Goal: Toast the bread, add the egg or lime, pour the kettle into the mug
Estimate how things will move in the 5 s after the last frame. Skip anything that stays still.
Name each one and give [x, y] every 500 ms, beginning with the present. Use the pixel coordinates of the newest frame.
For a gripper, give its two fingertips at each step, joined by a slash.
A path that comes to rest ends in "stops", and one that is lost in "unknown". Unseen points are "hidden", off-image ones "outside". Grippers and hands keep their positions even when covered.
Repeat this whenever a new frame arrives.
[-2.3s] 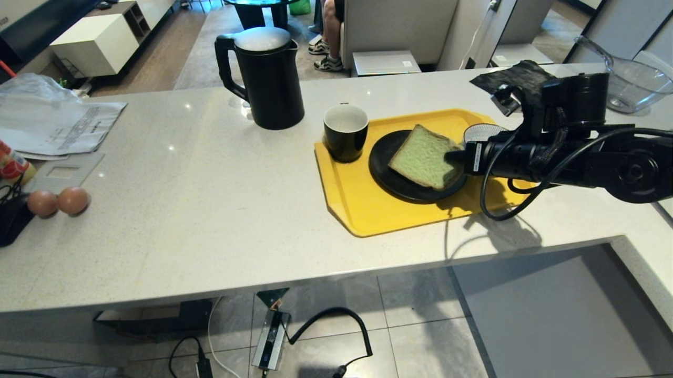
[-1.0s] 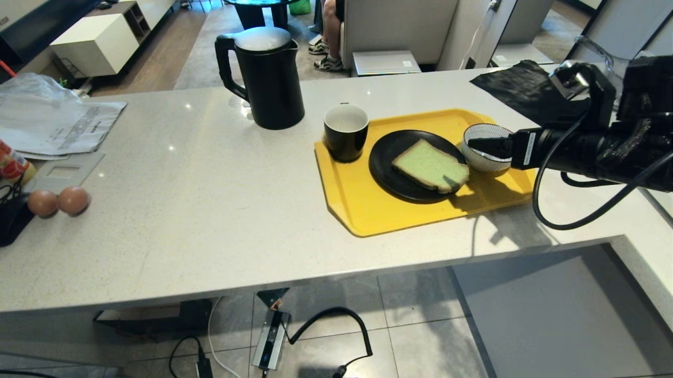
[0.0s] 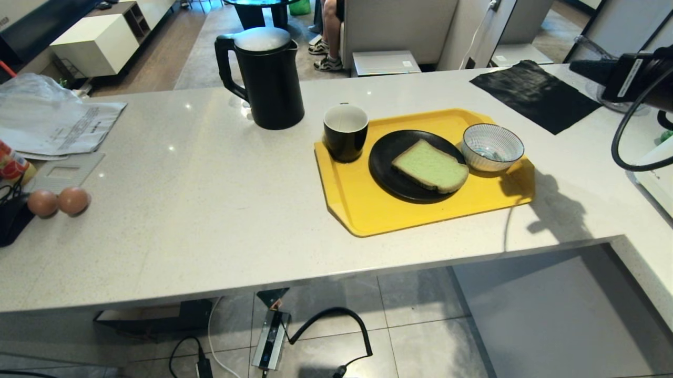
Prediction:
green bread slice: [430, 167] [430, 167] [430, 167] [430, 167] [428, 167] [405, 165] [312, 166] [274, 170] stops
brown egg: hidden hidden hidden hidden hidden hidden [619, 242] [579, 220] stops
wide striped bowl: hidden hidden hidden hidden hidden hidden [631, 239] [603, 220] stops
robot's right gripper: [568, 63]/[596, 63] [631, 44]/[632, 44] outside outside outside outside outside outside outside outside outside

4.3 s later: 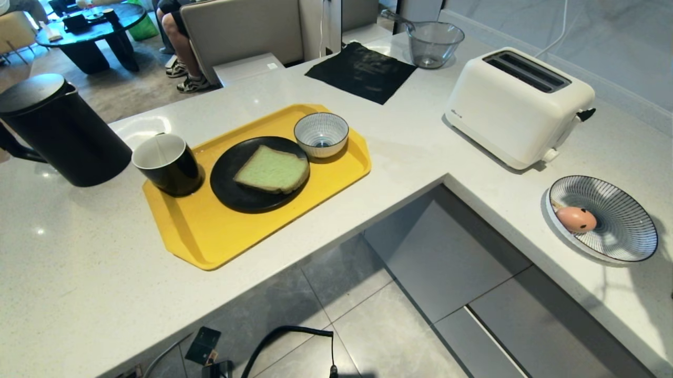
robot's right gripper: outside outside outside outside [663, 188]/[671, 172] [657, 233]/[657, 187] [630, 236]/[627, 184] [604, 233]/[604, 185] [590, 235]/[589, 186] [583, 237]/[581, 189] [578, 232]/[577, 186]

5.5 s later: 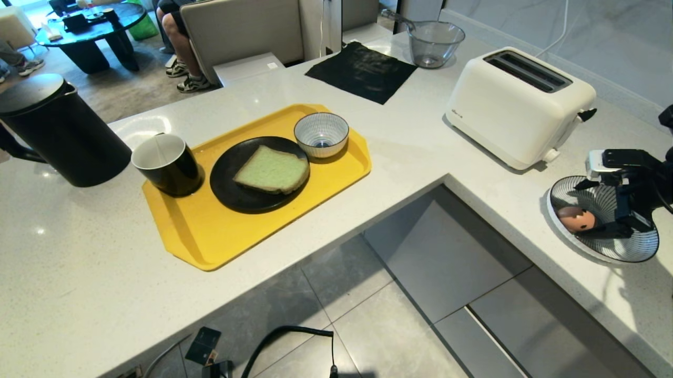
brown egg: [576, 218] [576, 218] [575, 218] [575, 219] [575, 219] [574, 217] [575, 218] [572, 216] [566, 209] [563, 202] [575, 192]
robot's right gripper: [576, 234]/[574, 188] [574, 236]/[571, 190] [572, 236]/[569, 191] [572, 237]/[569, 191] [572, 238]/[568, 192] [574, 231]/[570, 184] [575, 233]/[570, 186] [574, 237]/[566, 189] [572, 228]/[567, 198] [569, 215]/[569, 215] [573, 206]/[573, 205]

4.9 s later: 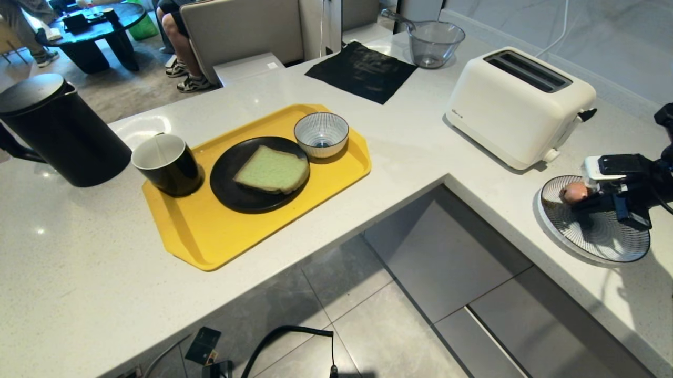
robot's right gripper: [572, 209]/[572, 208] [580, 199]/[580, 198] [586, 196]/[586, 195] [587, 194]/[587, 193] [576, 189]/[576, 189] [581, 173]/[582, 173] [573, 176]/[601, 176] [555, 183]/[605, 187] [550, 180]/[607, 185] stops

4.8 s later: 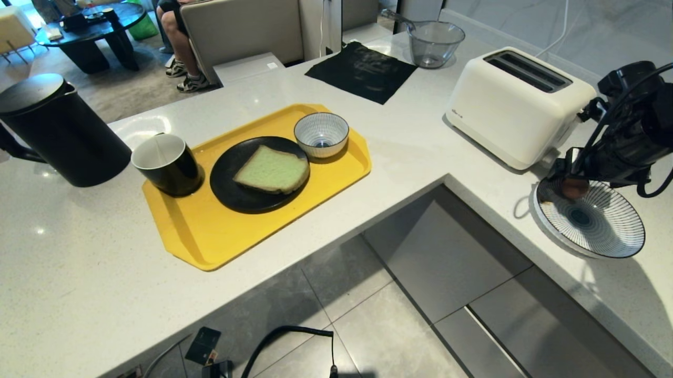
robot's right gripper: [548, 177]/[608, 184] [558, 179]/[620, 186] [574, 180]/[639, 186] [564, 192]/[623, 192] [552, 195]/[606, 194] [547, 193]/[600, 193] [547, 191]/[601, 192] [548, 190]/[602, 191] [550, 191]/[604, 192] [553, 192]/[607, 195] [562, 194]/[617, 197]

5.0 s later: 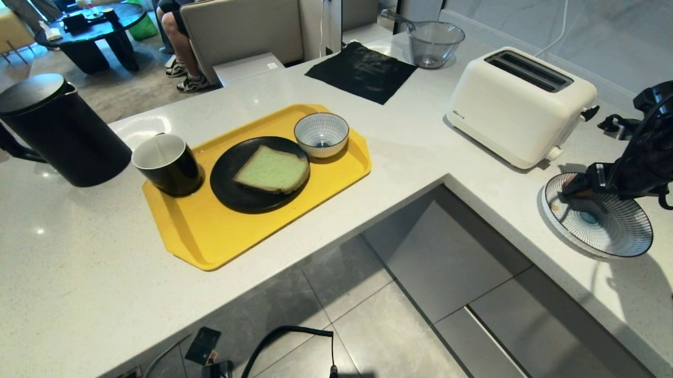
brown egg: [587, 189] [584, 186] [581, 183] [578, 180] [578, 176] [578, 172] [583, 171] [582, 180] stops
robot's right gripper: [562, 194]/[617, 197] [560, 193]/[615, 196] [553, 190]/[606, 193] [549, 182]/[600, 185] [552, 184]/[595, 186] [572, 185]/[574, 185] [578, 186]/[579, 187] [595, 187]/[596, 187] [609, 175]/[610, 175] [592, 165]/[602, 166] [578, 164]/[622, 170]

